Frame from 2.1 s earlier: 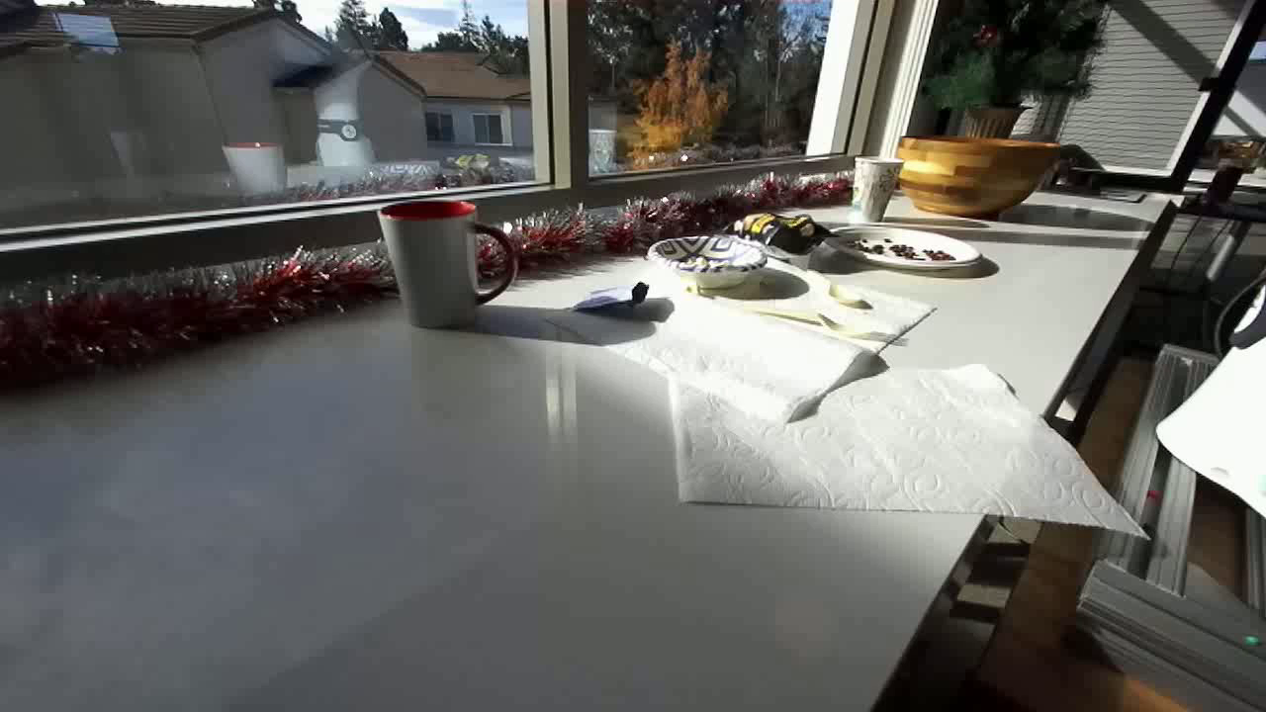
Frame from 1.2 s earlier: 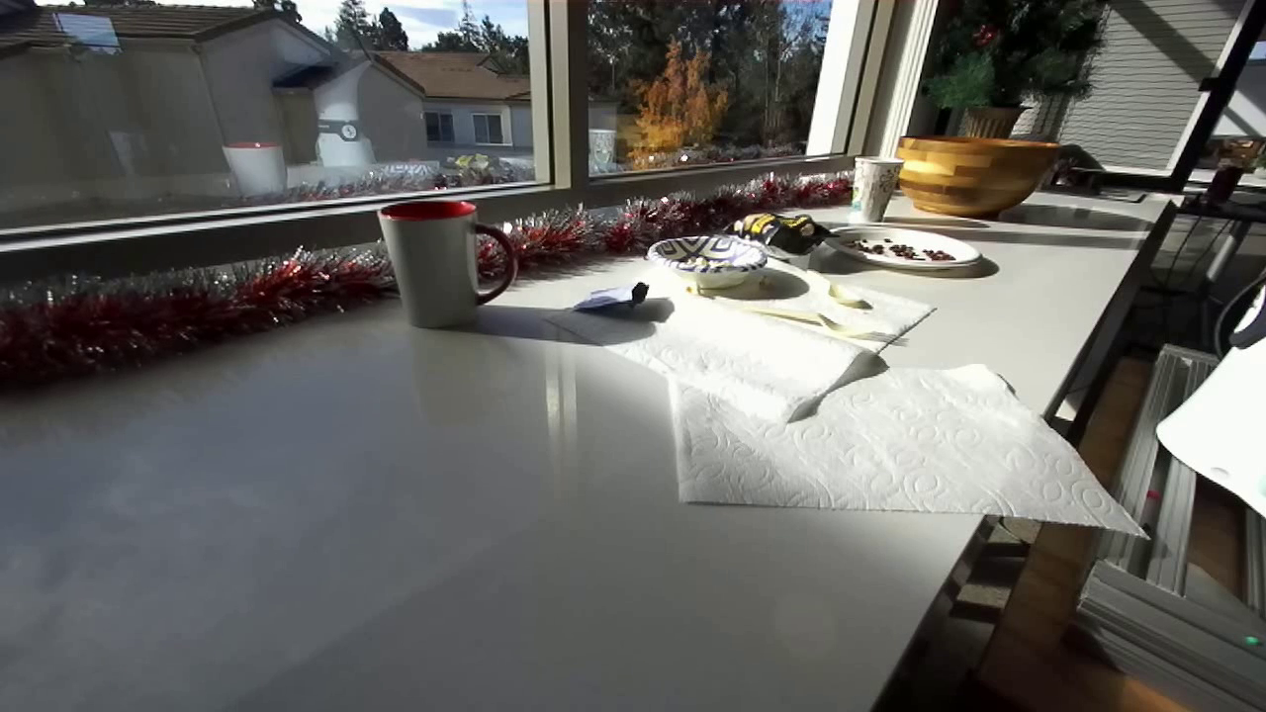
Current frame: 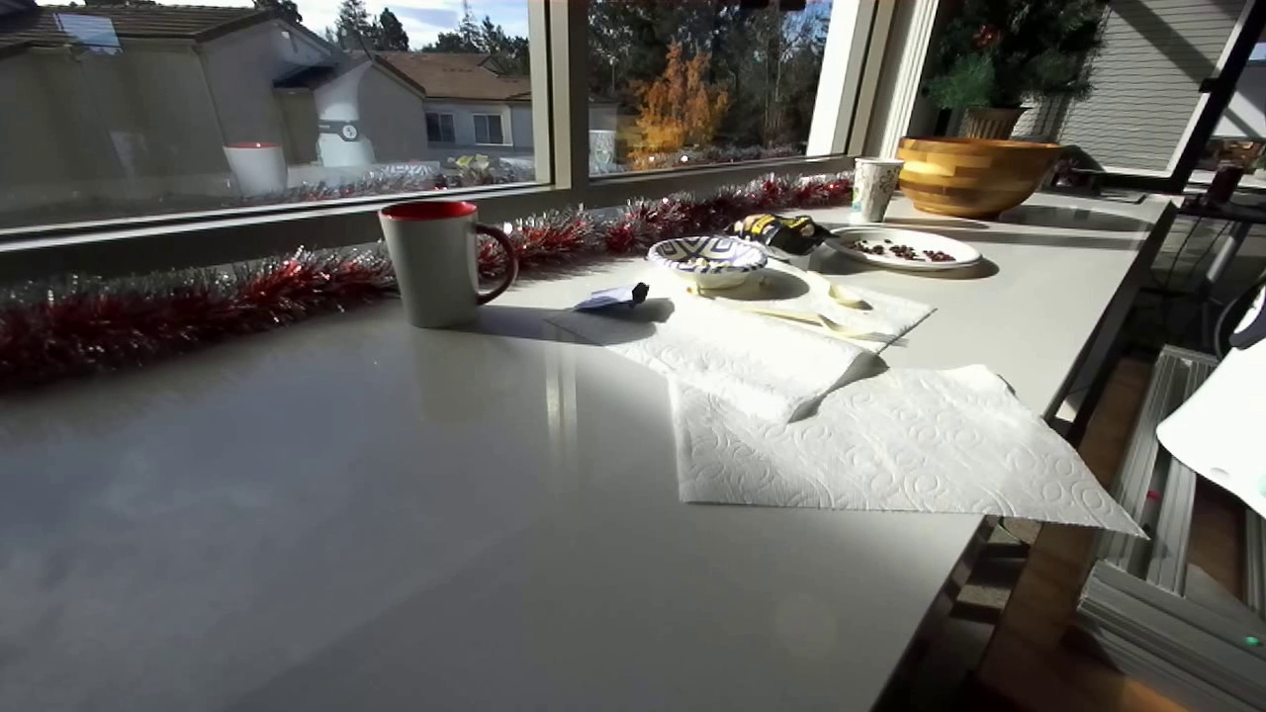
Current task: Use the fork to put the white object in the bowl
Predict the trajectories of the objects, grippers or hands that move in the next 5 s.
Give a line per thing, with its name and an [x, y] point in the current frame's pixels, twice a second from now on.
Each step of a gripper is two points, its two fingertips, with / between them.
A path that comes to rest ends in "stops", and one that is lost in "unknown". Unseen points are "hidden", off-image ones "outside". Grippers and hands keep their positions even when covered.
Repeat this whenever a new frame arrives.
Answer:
cream plastic fork: [801, 318] [801, 318] [801, 318] [801, 318] [801, 318] [800, 321] [799, 322] [798, 319] [778, 260] [737, 170] [701, 135]
gripper: [792, 9]/[756, 8] [872, 117]/[846, 120] [913, 194]/[891, 198] [881, 258]/[858, 269] [826, 282]/[796, 296] [800, 309]/[784, 318] [796, 317]/[786, 322] [794, 318]/[789, 321] [771, 262]/[768, 264] [729, 156]/[725, 158] [690, 116]/[686, 119]

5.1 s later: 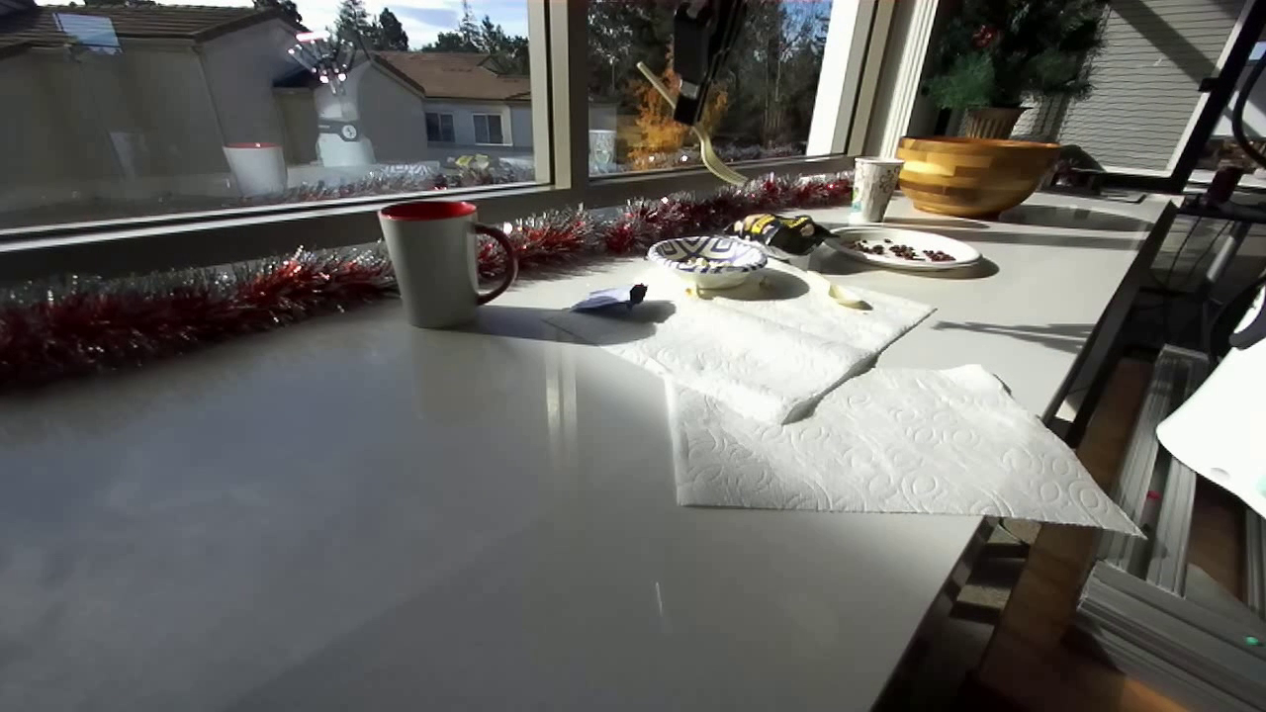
cream plastic fork: [696, 131] [702, 126] [707, 121] [719, 124] [711, 136] [713, 164] [723, 200] [722, 209] [714, 206] [706, 210] [700, 218]
gripper: [689, 117]/[686, 120] [670, 117]/[666, 119] [700, 110]/[693, 113] [722, 115]/[714, 117] [712, 124]/[704, 125] [713, 150]/[704, 151] [728, 192]/[719, 193] [725, 202]/[715, 203] [714, 199]/[705, 200] [712, 199]/[703, 200] [703, 209]/[693, 210]

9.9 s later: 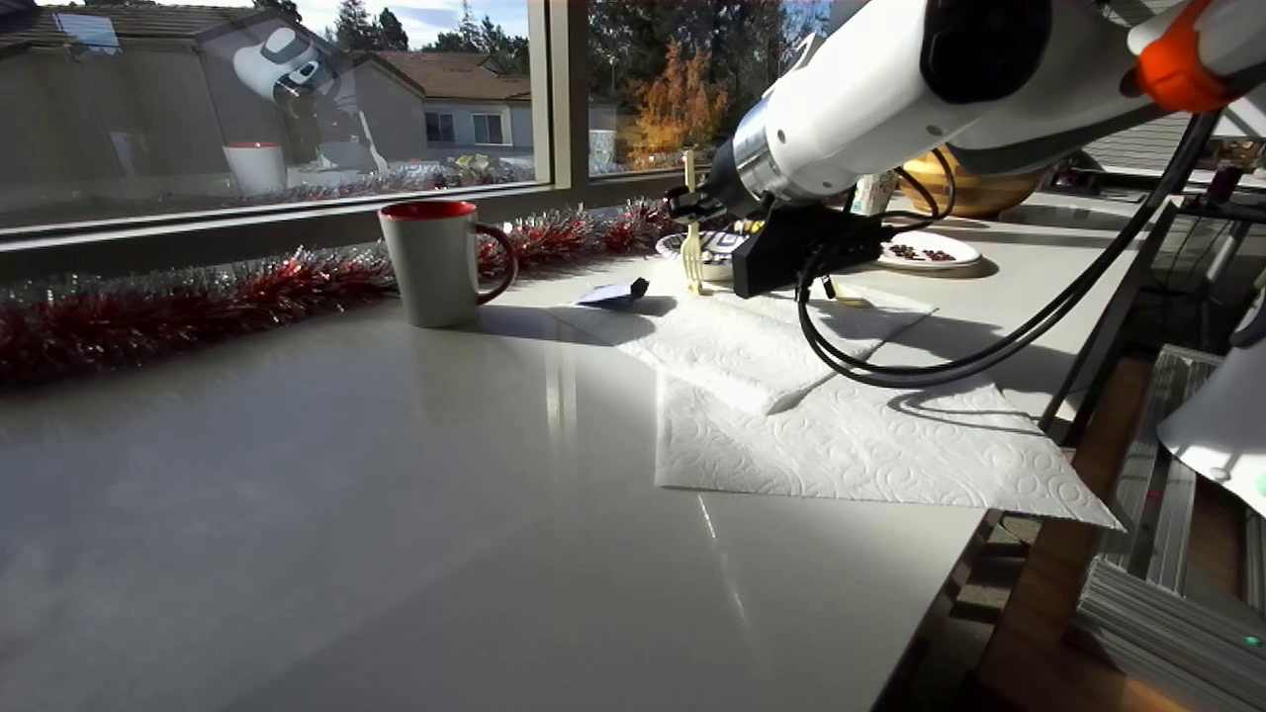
cream plastic fork: [692, 223] [692, 222] [690, 206] [687, 198] [691, 194] [699, 192] [706, 190] [706, 194] [708, 199] stops
small white piece: [696, 289] [698, 288] [692, 271] [686, 266] [690, 263] [699, 260] stops
gripper: [693, 214]/[685, 216] [693, 215]/[685, 217] [692, 196]/[684, 198] [690, 188]/[681, 189] [701, 158]/[692, 157] [718, 151]/[709, 151] [708, 172]/[699, 173] [708, 172]/[699, 173] [709, 189]/[700, 190] [712, 193]/[703, 195] [703, 186]/[695, 187]

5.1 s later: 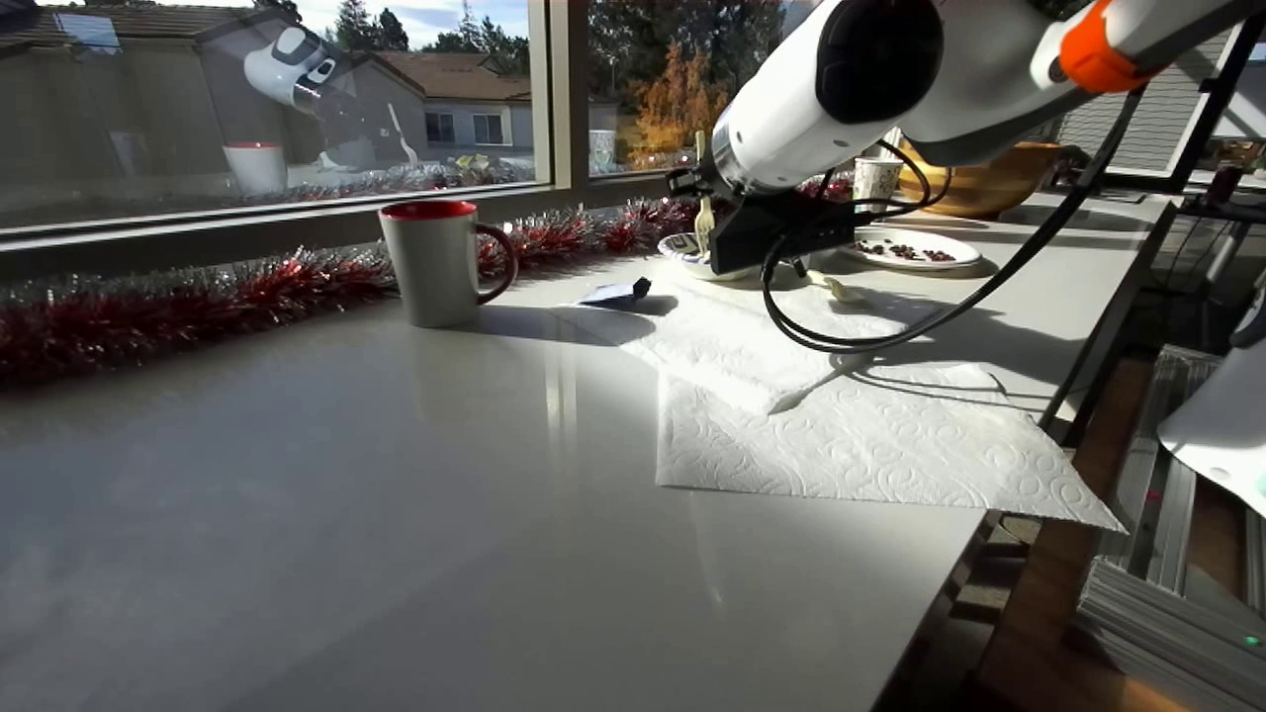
cream plastic fork: [704, 204] [712, 211] [714, 210] [709, 186] [725, 175] [741, 164] [743, 209] [738, 278] [705, 301] [678, 318] [678, 318]
folded white paper towel: [740, 332] [744, 332] [746, 332] [746, 332] [746, 332] [746, 332] [751, 337] [756, 344] [729, 346] [708, 348] [708, 348]
flat embossed paper towel: [870, 435] [872, 435] [872, 435] [872, 435] [872, 435] [872, 435] [878, 443] [884, 453] [857, 453] [835, 453] [835, 453]
small dark and white wrapper: [617, 293] [624, 293] [625, 293] [625, 293] [625, 293] [625, 293] [625, 296] [624, 301] [601, 301] [583, 301] [583, 301]
gripper: [705, 189]/[696, 191] [714, 197]/[706, 199] [719, 200]/[710, 202] [703, 165]/[695, 166] [737, 145]/[728, 146] [746, 146]/[737, 146] [743, 197]/[735, 197] [734, 268]/[726, 269] [687, 261]/[673, 264] [667, 210]/[614, 218] [684, 152]/[617, 173]

